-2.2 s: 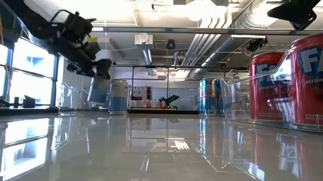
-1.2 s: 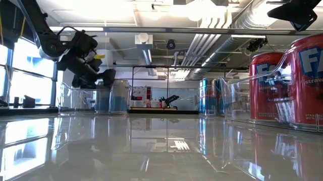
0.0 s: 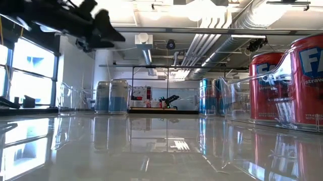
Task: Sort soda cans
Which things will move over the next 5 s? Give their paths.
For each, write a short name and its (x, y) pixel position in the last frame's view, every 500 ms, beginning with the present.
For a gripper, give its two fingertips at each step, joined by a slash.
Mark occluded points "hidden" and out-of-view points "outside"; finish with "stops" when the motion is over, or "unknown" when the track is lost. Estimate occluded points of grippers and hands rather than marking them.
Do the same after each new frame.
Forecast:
white and blue Spindrift can: hidden hidden hidden hidden hidden (212, 79) (202, 83) (195, 85) stops
robot's left gripper: (116, 46)/(126, 41) (120, 34)/(131, 26) (130, 34)/(142, 26) (130, 34)/(143, 26) (126, 26)/(140, 16) (106, 7)/outside (102, 4)/outside (100, 2)/outside (114, 22)/outside (189, 5)/outside (202, 31)/(186, 20)
robot's right gripper: outside outside outside outside outside (243, 29)/(213, 49) (214, 75)/(197, 78) (203, 60)/(185, 68) (230, 37)/(203, 47) outside/(239, 19) outside/(257, 18)

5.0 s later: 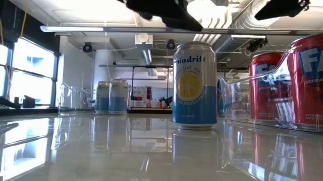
white and blue Spindrift can: (195, 85) (195, 85) (198, 84) (142, 52) (104, 61) (96, 81) (97, 93) (97, 96) stops
robot's left gripper: (202, 31)/(186, 20) (208, 59)/(195, 55) (206, 69)/(205, 59) (145, 37)/(156, 35) (88, 45)/(102, 44) (91, 69)/(105, 69) (94, 84)/(109, 85) (93, 76)/(109, 77) (127, 63)/(139, 59) (137, 77)/(149, 78) (130, 84)/(142, 85)
robot's right gripper: outside/(257, 18) outside/(259, 12) outside/(259, 12) outside/(260, 10) outside/(259, 10) outside/(259, 10) outside/(258, 9) outside/(258, 9) outside/(255, 9) stops

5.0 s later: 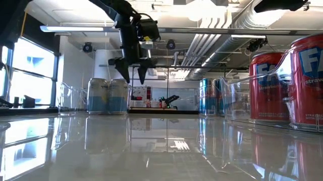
robot's left gripper: (130, 84)/(142, 85) (131, 89)/(142, 91) (130, 88)/(139, 91) (130, 89)/(139, 92) (129, 92)/(137, 95) (129, 92)/(137, 96) (130, 93)/(135, 96) (131, 93)/(131, 93) (136, 92)/(137, 92) (141, 85)/(143, 86) (132, 77)/(138, 77)

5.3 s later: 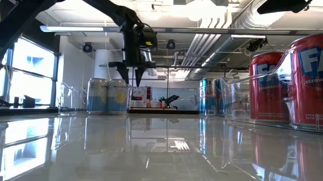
white and blue Spindrift can: (117, 96) (117, 96) (122, 95) (129, 94) (127, 93) (111, 92) (96, 92) stops
white and blue Spindrift can: (97, 96) (98, 96) (105, 96) (119, 95) hidden hidden hidden hidden hidden hidden hidden
white and blue Spindrift can: hidden hidden (136, 96) (150, 96) (154, 93) (141, 92) (125, 92) stops
clear plastic bin: (94, 99) (97, 99) (110, 99) (127, 99) (137, 98) (126, 96) (110, 96) (107, 96) stops
robot's left gripper: (128, 87)/(137, 87) (131, 96)/(136, 97) (141, 95)/(142, 95) (152, 94)/(152, 94) (142, 92)/(142, 92) (121, 92)/(121, 92) (100, 90)/(100, 90) (103, 91)/(101, 91) (116, 80)/(114, 79) (136, 58)/(137, 55) (150, 32)/(154, 28)
robot's right gripper: outside/(259, 12) outside/(259, 12) outside/(259, 12) outside/(259, 12) outside/(259, 12) outside/(262, 13) outside/(262, 13) outside/(261, 13) outside outside outside

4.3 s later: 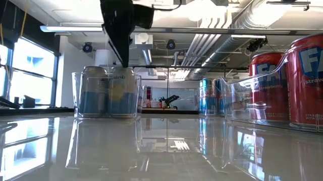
clear plastic bin: (283, 96) (283, 96) (282, 96) (275, 95) (250, 93) (209, 91) (182, 96) (174, 97) (172, 97) stops
red Fanta can: (270, 87) (270, 87) (269, 87) (259, 88) (220, 89) (193, 89) hidden hidden hidden hidden hidden
red Fanta can: (313, 81) (313, 81) (311, 82) (293, 83) (237, 86) (193, 86) (168, 92) (161, 93) (159, 93) stops
red Fanta can: hidden hidden hidden hidden (277, 88) (223, 88) (192, 93) (184, 94) (182, 94) stops
robot's left gripper: (126, 68)/(126, 65) (148, 43)/(152, 40) (149, 24)/(153, 20) (142, 19)/(146, 14) (121, 32)/(126, 30) (113, 26)/(119, 21) stops
robot's right gripper: outside outside outside outside (256, 83)/(255, 83) (204, 78)/(204, 78) (178, 89)/(178, 89) (169, 87)/(169, 87) (163, 82)/(163, 82) (161, 76)/(160, 75) (195, 62)/(192, 63)

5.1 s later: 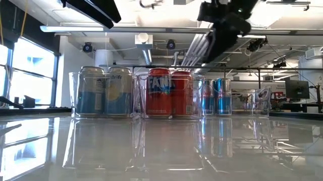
white and blue Spindrift can: (91, 92) (91, 92) (91, 92) (88, 92) (85, 92) stops
white and blue Spindrift can: (119, 92) (119, 92) (119, 92) (115, 92) (112, 92) (109, 92) stops
clear plastic bin: (104, 96) (104, 96) (104, 96) (102, 96) (99, 96) stops
clear plastic bin: (171, 97) (171, 97) (170, 97) (167, 97) (164, 97) stops
clear plastic bin: (235, 102) (235, 102) (235, 102) (235, 102) (235, 102) (235, 102) (235, 102) (239, 102) (248, 101) (258, 99) (267, 98)
red Fanta can: (158, 93) (158, 93) (158, 93) (155, 93) (152, 93) stops
red Fanta can: (181, 94) (181, 94) (180, 94) (178, 94) (175, 94) stops
blue Red Bull can: (208, 97) (208, 97) (208, 97) (208, 97) (208, 97) (208, 97) (208, 97) (211, 97) (219, 95) (228, 91) (237, 88)
blue Red Bull can: (224, 97) (224, 97) (224, 97) (224, 97) (224, 97) (224, 97) (224, 97) (227, 96) (236, 94) (249, 90) (262, 87)
blue Red Bull can: (205, 97) (205, 97) (205, 97) (205, 97) (205, 97) (205, 97) (205, 97) (208, 97) (213, 95) (217, 93) (221, 90)
robot's left gripper: (113, 26)/(120, 21) (114, 18)/(121, 12) (114, 18)/(122, 13) (114, 18)/(122, 12) (114, 18)/(122, 13) (117, 20)/(125, 15) (119, 23)/(126, 18) stops
robot's right gripper: (205, 63)/(202, 63) (212, 93)/(212, 93) (198, 101)/(198, 101) (193, 97)/(193, 97) (207, 88)/(207, 88) (236, 74)/(237, 73) (236, 96)/(236, 93) (236, 101)/(235, 100) (249, 97)/(249, 97) (275, 96)/(275, 96) (297, 94)/(294, 94)

